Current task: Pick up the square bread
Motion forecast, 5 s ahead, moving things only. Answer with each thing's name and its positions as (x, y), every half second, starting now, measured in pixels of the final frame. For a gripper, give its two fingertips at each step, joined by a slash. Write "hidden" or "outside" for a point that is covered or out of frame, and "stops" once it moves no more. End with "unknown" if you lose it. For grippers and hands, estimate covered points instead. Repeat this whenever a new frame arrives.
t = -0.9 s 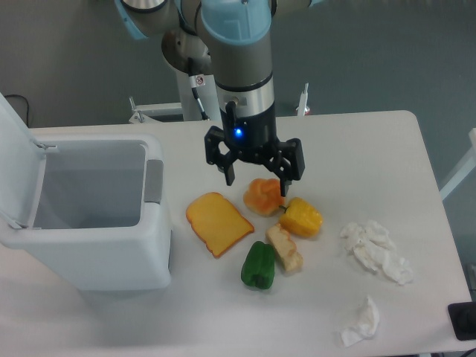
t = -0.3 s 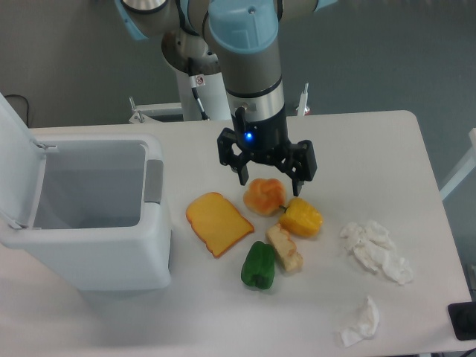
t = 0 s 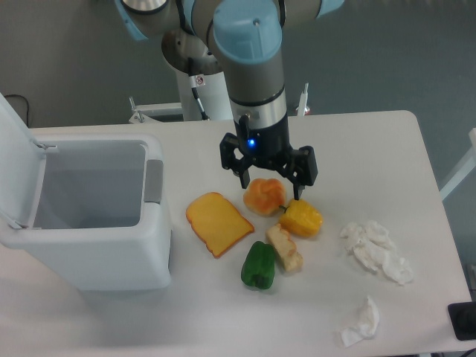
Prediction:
gripper: (293, 193)/(247, 182) (292, 202)/(247, 191) (307, 211)/(261, 204) (305, 229)/(262, 224) (318, 231)/(277, 227) (315, 237)/(275, 234) (309, 238)/(270, 235) (307, 238)/(269, 235) (307, 240)/(271, 237) (302, 242)/(270, 240) (298, 243)/(272, 241)

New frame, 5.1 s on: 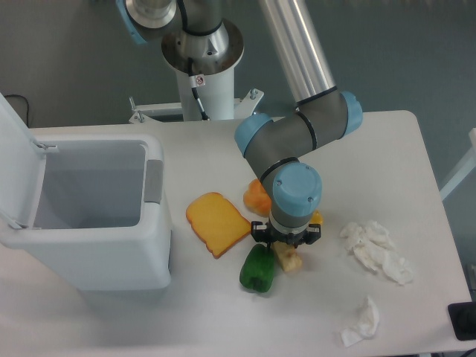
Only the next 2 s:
pale square bread piece: (285, 248) (284, 250) (286, 251) (291, 250) (297, 248)
gripper: (298, 243)/(272, 241) (295, 243)/(274, 241) (293, 244)/(278, 243) (301, 246)/(286, 245) (305, 241)/(288, 238)

